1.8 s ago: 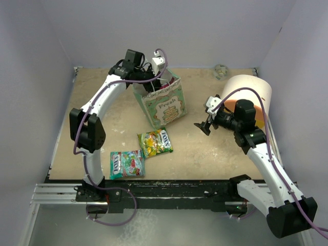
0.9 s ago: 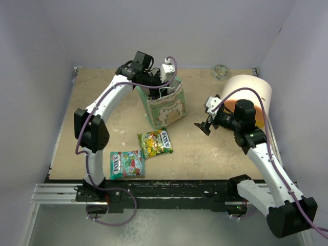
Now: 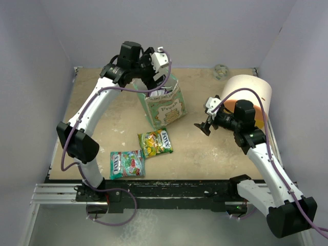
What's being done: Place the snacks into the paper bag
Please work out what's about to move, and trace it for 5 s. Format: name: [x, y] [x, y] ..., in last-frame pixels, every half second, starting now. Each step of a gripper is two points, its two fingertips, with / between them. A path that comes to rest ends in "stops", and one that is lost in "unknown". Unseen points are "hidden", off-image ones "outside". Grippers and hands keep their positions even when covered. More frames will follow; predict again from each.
yellow-green candy packet: [155, 142] [155, 142] [155, 142] [155, 143] [155, 143] [155, 144] [156, 143] [156, 140] [156, 140] [155, 140] [150, 137]
robot's left gripper: [155, 66]/[162, 84] [133, 63]/[145, 81] [110, 100]/[125, 112] [109, 107]/[124, 117] [112, 111]/[126, 121] [114, 113]/[126, 126] [127, 119]/[133, 136] [143, 131]/[142, 149] [148, 136]/[147, 145] [147, 140]/[147, 142] [142, 136]/[142, 139]
robot's right gripper: [194, 123]/[204, 105] [193, 124]/[202, 106] [176, 144]/[178, 126] [166, 158]/[164, 142] [162, 153]/[161, 144] [161, 149]/[161, 148] [162, 138]/[162, 137] [160, 137]/[160, 137] [159, 137]/[159, 137] [160, 139]/[160, 134] [169, 138]/[169, 125]

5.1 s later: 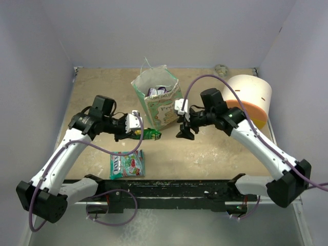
yellow-green candy packet: [146, 134] [145, 106] [144, 79] [151, 77] [160, 79] [162, 80] [164, 82] [163, 84] [163, 86] [166, 90] [170, 93]
robot's left gripper: [136, 134]/[136, 136] [119, 107]/[120, 109] [131, 79]/[132, 81] [142, 71]/[143, 73] [150, 78]/[150, 80] [156, 74]/[156, 76] [155, 82]/[156, 84] [154, 85]/[155, 86] [157, 88]/[158, 89] [158, 93]/[158, 94] [165, 98]/[165, 99]
robot's right gripper: [176, 136]/[177, 122] [192, 129]/[199, 113] [195, 126]/[204, 109] stops

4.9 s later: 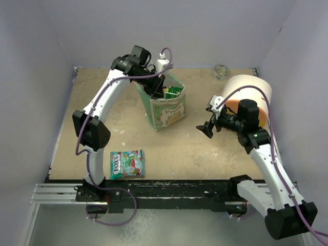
robot's left gripper: [164, 98]/[165, 99] [163, 96]/[165, 97] [161, 93]/[165, 98] [157, 84]/[165, 94] [154, 74]/[162, 85] [158, 89]/[162, 94] [159, 92]/[161, 96] [146, 75]/[152, 84] [117, 105]/[125, 115] [114, 140]/[118, 150] [118, 150]/[119, 160]

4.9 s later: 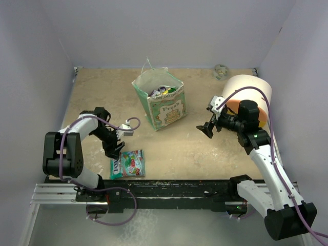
teal candy packet: [127, 164] [128, 165] [129, 165] [132, 161] [135, 159] [140, 160] stops
robot's left gripper: [117, 149]/[119, 159] [119, 151]/[120, 159] [119, 155]/[119, 155] [121, 147]/[121, 147] [130, 146]/[130, 146] [132, 145]/[132, 145] [131, 142]/[131, 154] [134, 147]/[132, 159] [134, 153]/[133, 156] [133, 150]/[133, 156] [137, 145]/[134, 158]
robot's right gripper: [197, 126]/[206, 109] [197, 126]/[206, 109] [197, 126]/[206, 109] [197, 126]/[206, 109] [183, 135]/[187, 119] [157, 157]/[157, 140] [155, 157]/[154, 140] [161, 153]/[160, 136] [160, 154]/[160, 136] stops

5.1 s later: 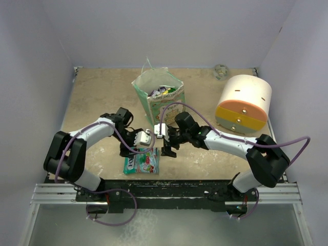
teal candy packet: [141, 161] [143, 160] [140, 157] [134, 128] [128, 98] [135, 77] [145, 79] [154, 81] [160, 83] [161, 85] [160, 88]
robot's left gripper: [137, 145]/[134, 158] [136, 153]/[135, 158] [133, 152]/[133, 152] [126, 136]/[126, 136] [116, 105]/[116, 105] [126, 71]/[126, 71] [140, 64]/[140, 64] [151, 70]/[151, 70] [155, 75]/[155, 75] [154, 83]/[154, 83] [156, 92]/[156, 92]
robot's right gripper: [161, 155]/[160, 139] [161, 155]/[161, 138] [162, 154]/[161, 138] [173, 137]/[175, 120] [179, 136]/[184, 116] [182, 133]/[188, 114] stops

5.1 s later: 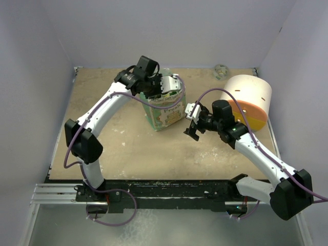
robot's left gripper: [157, 92]/[157, 92] [159, 95]/[160, 99] [154, 84]/[158, 98] [139, 72]/[149, 89] [102, 71]/[121, 81] [85, 84]/[106, 87] [79, 85]/[101, 88] [82, 91]/[104, 96] [82, 93]/[104, 98] stops
robot's right gripper: [184, 132]/[190, 113] [184, 132]/[190, 113] [184, 132]/[190, 113] [186, 129]/[193, 111] [199, 111]/[214, 97] [212, 89]/[233, 80] [217, 98]/[239, 90] [222, 100]/[245, 93] [227, 99]/[250, 93] stops

